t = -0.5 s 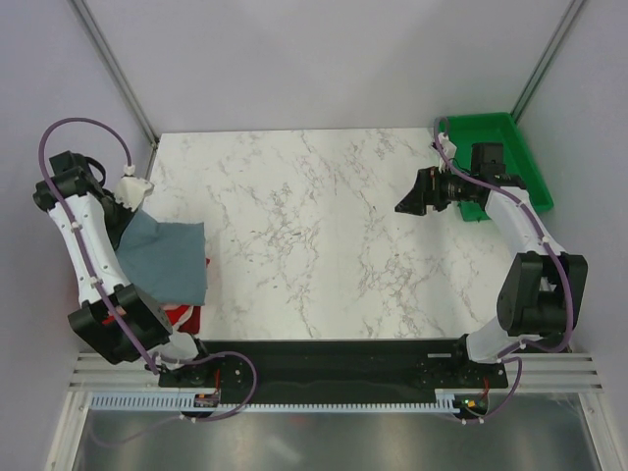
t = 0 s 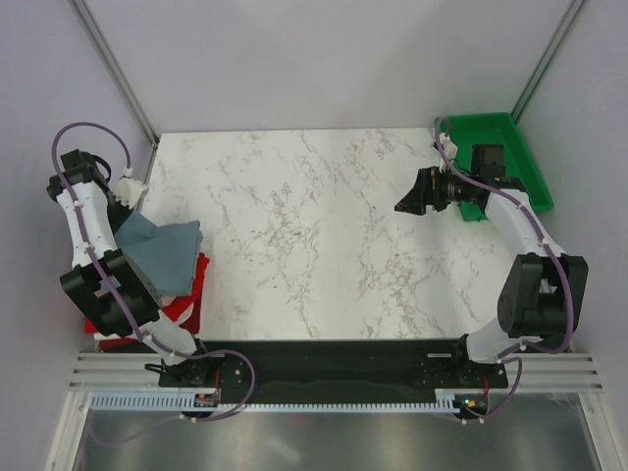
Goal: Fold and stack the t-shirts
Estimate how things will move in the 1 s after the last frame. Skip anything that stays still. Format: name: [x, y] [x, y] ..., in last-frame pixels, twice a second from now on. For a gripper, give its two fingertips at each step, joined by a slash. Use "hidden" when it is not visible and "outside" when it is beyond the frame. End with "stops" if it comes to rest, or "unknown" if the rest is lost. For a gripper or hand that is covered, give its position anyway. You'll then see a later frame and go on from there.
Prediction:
robot's left gripper: [101, 241]/[108, 245] [140, 184]/[173, 203] [183, 172]/[215, 178]
robot's right gripper: [396, 207]/[411, 201] [397, 201]/[417, 192] [390, 194]/[418, 185]

